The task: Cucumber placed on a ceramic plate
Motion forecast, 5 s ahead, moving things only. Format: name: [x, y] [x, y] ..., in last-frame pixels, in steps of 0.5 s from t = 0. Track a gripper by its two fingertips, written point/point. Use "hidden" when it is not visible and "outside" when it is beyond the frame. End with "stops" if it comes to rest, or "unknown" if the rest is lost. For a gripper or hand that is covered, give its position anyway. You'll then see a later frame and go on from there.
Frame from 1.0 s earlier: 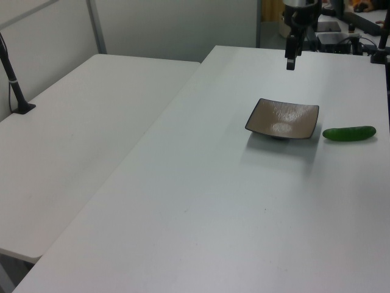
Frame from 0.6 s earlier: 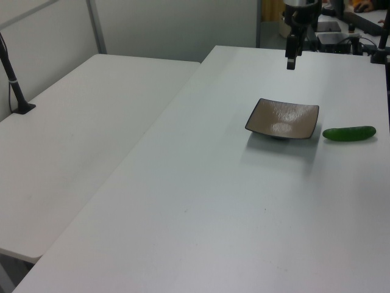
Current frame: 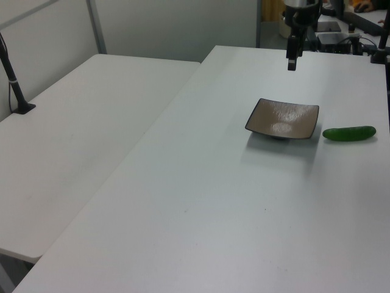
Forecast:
green cucumber: [349, 134] [349, 134] [349, 134] [349, 134] [349, 134] [349, 133] [348, 133] [346, 120] [326, 101] [301, 109] [286, 121]
gripper: [299, 58]/[292, 71] [306, 66]/[300, 80] [321, 73]/[318, 86] [338, 101]/[342, 113] [349, 119]/[354, 131] [350, 128]/[356, 140] [350, 133]/[353, 139] [353, 124]/[358, 130] [328, 101]/[331, 107] [303, 110]/[304, 116] [294, 106]/[293, 119]

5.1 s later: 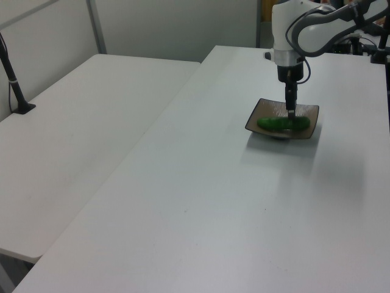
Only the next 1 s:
gripper: [293, 106]/[292, 118] [283, 77]/[276, 89] [293, 50]/[283, 59]

